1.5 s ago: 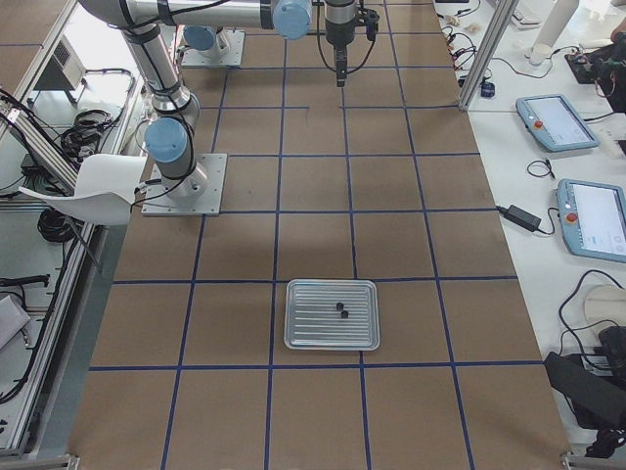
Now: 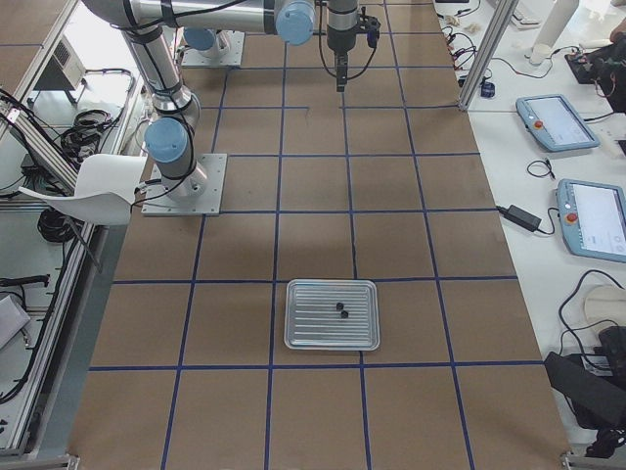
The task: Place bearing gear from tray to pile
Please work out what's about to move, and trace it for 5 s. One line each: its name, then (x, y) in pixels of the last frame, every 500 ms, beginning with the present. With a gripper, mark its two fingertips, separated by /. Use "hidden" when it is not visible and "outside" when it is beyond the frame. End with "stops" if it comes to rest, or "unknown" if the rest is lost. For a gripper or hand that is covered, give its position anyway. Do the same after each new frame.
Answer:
robot's right gripper: (339, 71)/(340, 91) (346, 72)/(347, 92) (356, 86)/(359, 103) (370, 123)/(377, 142) (343, 200)/(358, 226) (314, 264)/(341, 284) (334, 292)/(364, 302) (340, 291)/(368, 294) (335, 300)/(362, 302) (328, 304)/(353, 308) (333, 307)/(347, 309)

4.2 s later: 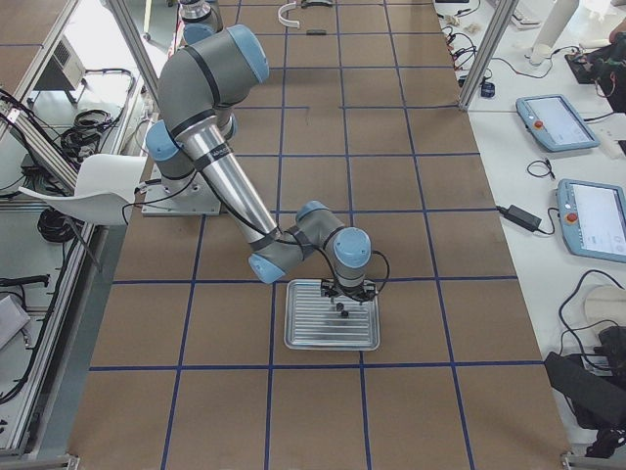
small black bearing gear: (339, 305) (339, 305) (343, 292) (349, 271) (355, 249) (357, 197) (359, 138) (351, 123) (342, 112) (336, 106) hidden
robot's right gripper: (332, 302)/(358, 305) (329, 305)/(352, 308) (334, 307)/(346, 308) (336, 298)/(343, 300) (349, 252)/(356, 255) (369, 196)/(375, 199) (359, 136)/(363, 140) (340, 104)/(342, 108) (337, 100)/(339, 105) (349, 101)/(356, 114) (359, 158)/(372, 177)

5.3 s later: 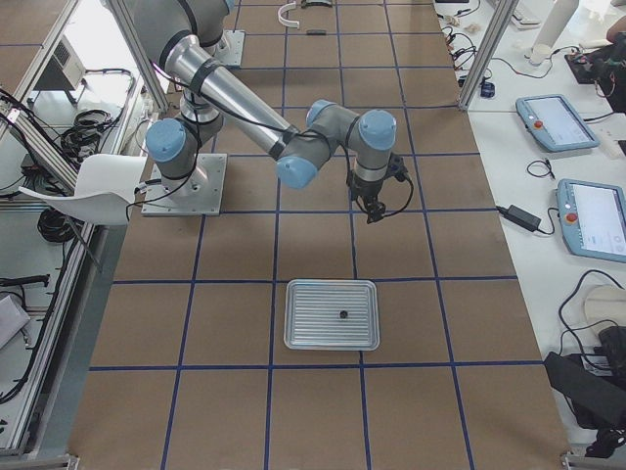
small black bearing gear: (344, 314) (344, 314) (344, 314) (344, 314) (344, 314) (344, 314) (348, 314) (355, 284) (370, 195) (375, 135) (364, 120)
robot's left gripper: outside outside (341, 31)/(345, 41) (342, 72)/(347, 84) (340, 91)/(343, 106) (337, 98)/(340, 112) (337, 104)/(338, 111) (338, 97)/(339, 101) (342, 57)/(341, 61) (336, 31)/(335, 34) (330, 18)/(329, 21)
robot's right gripper: (356, 199)/(370, 220) (349, 254)/(367, 277) (351, 292)/(372, 315) (347, 303)/(367, 326) (345, 303)/(364, 325) (339, 308)/(353, 325) (341, 316)/(346, 323) (361, 281)/(366, 288) (379, 181)/(383, 186) (368, 107)/(369, 112) (350, 90)/(350, 95)

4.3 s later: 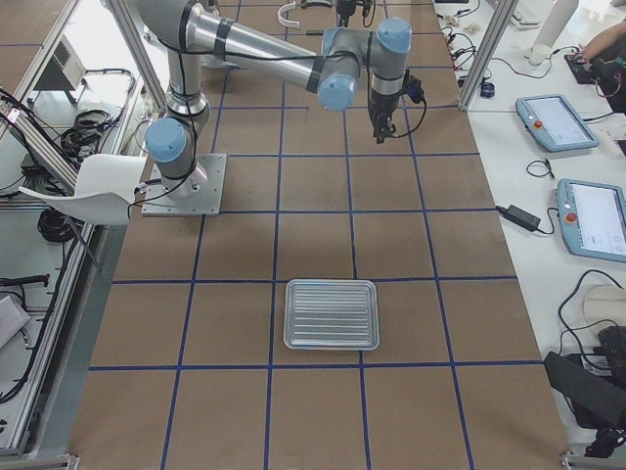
small black bearing gear: (379, 141) (368, 126) (357, 111) (348, 100) (349, 99) (349, 99) (349, 99) (349, 99) (349, 99) hidden hidden
robot's left gripper: (340, 40)/(339, 43) (331, 23)/(330, 25) (327, 16)/(326, 18) (328, 15)/(327, 19) (348, 19)/(347, 28) (352, 52)/(353, 63) (348, 82)/(352, 94) (348, 95)/(350, 103) (350, 97)/(351, 101) (354, 87)/(354, 91) (353, 51)/(353, 55)
robot's right gripper: (376, 132)/(379, 137) (353, 93)/(354, 97) (345, 94)/(345, 99) (347, 85)/(348, 97) (352, 63)/(355, 80) (346, 60)/(351, 78) (341, 64)/(347, 82) stops

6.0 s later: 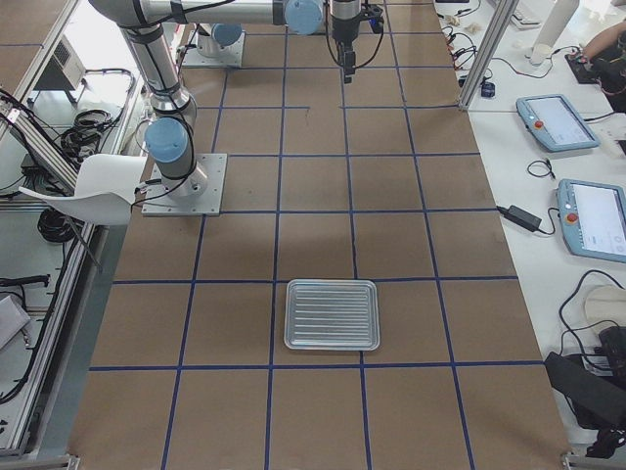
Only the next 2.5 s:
robot's left gripper: (328, 6)/(327, 8) (324, 12)/(323, 14) (328, 14)/(326, 18) (343, 10)/(341, 17) outside/(350, 5) outside

